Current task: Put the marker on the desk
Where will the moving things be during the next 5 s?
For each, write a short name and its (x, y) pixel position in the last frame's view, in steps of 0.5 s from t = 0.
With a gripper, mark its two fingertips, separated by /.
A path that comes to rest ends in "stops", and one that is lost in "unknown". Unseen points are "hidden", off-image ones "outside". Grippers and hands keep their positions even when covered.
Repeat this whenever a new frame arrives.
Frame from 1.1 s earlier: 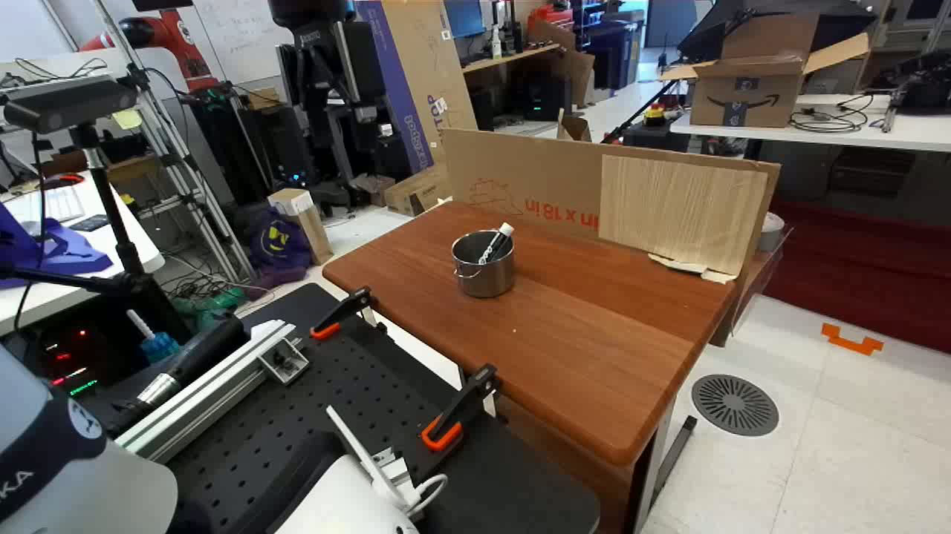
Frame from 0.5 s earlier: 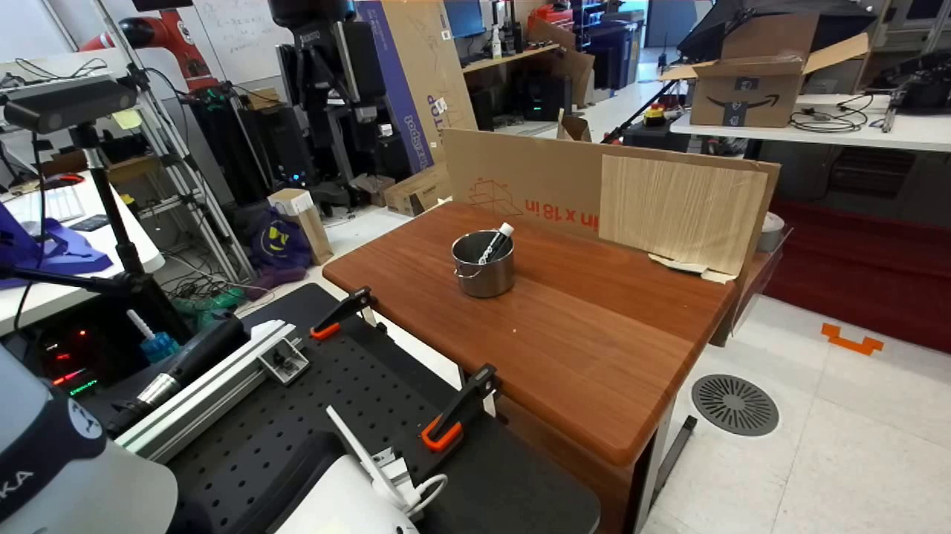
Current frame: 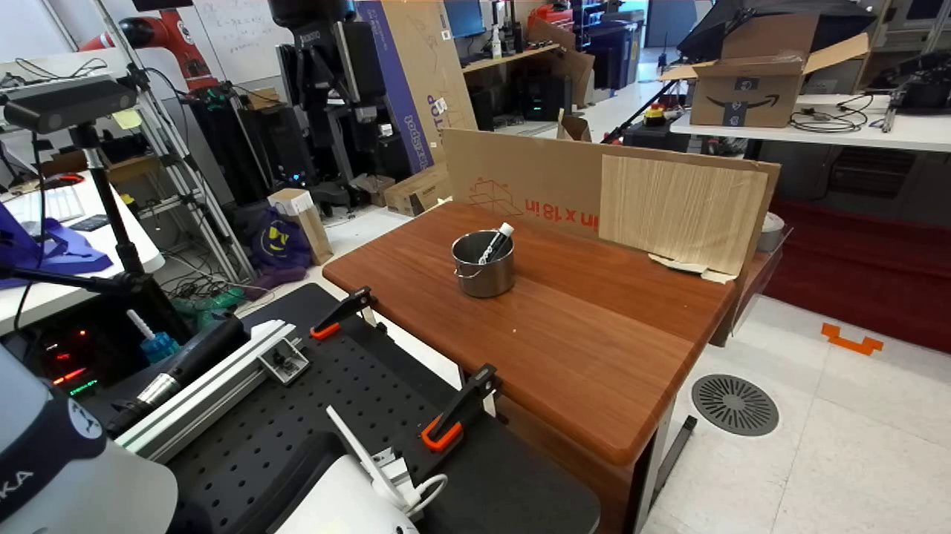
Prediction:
black and white marker: (490, 254) (490, 254) (490, 254) (490, 254) (490, 254) (490, 254) (490, 254) (490, 253) (488, 253) (485, 249) (483, 231)
gripper: (368, 148)/(328, 147) (377, 149)/(338, 147) (419, 152)/(379, 148) (464, 178)/(426, 168) (489, 206)/(452, 191) (507, 214)/(471, 196) (511, 233)/(477, 213) (516, 241)/(488, 224) (512, 238)/(502, 232) (509, 236)/(501, 231) (509, 212)/(501, 207)

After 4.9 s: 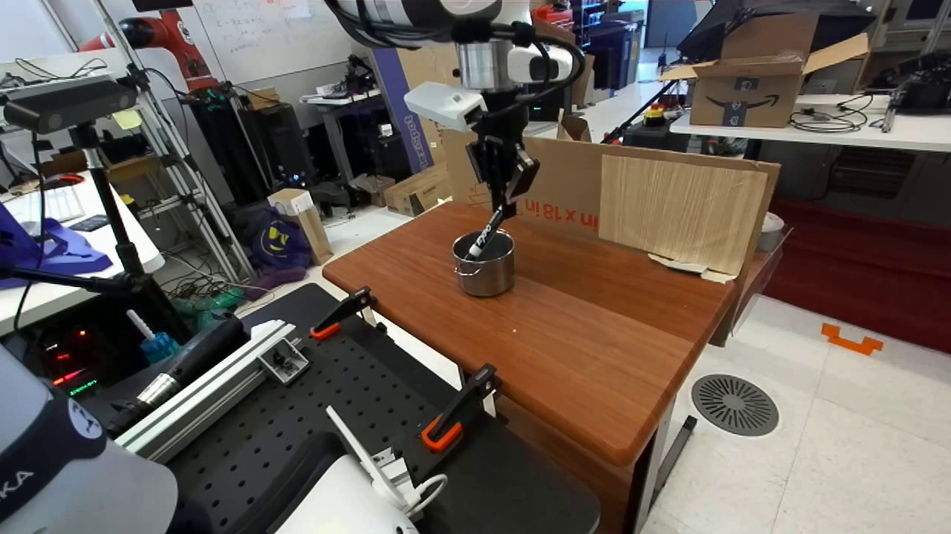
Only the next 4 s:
black and white marker: (484, 237) (469, 194) (421, 169) (432, 202) (439, 228) (444, 237) (448, 240) (453, 242) (457, 244)
gripper: (509, 217)/(502, 212) (495, 167)/(486, 163) (442, 146)/(435, 144) (447, 181)/(440, 179) (462, 212)/(455, 210) (470, 223)/(463, 221) (474, 232)/(467, 231) (480, 232)/(464, 228) (486, 227)/(457, 221)

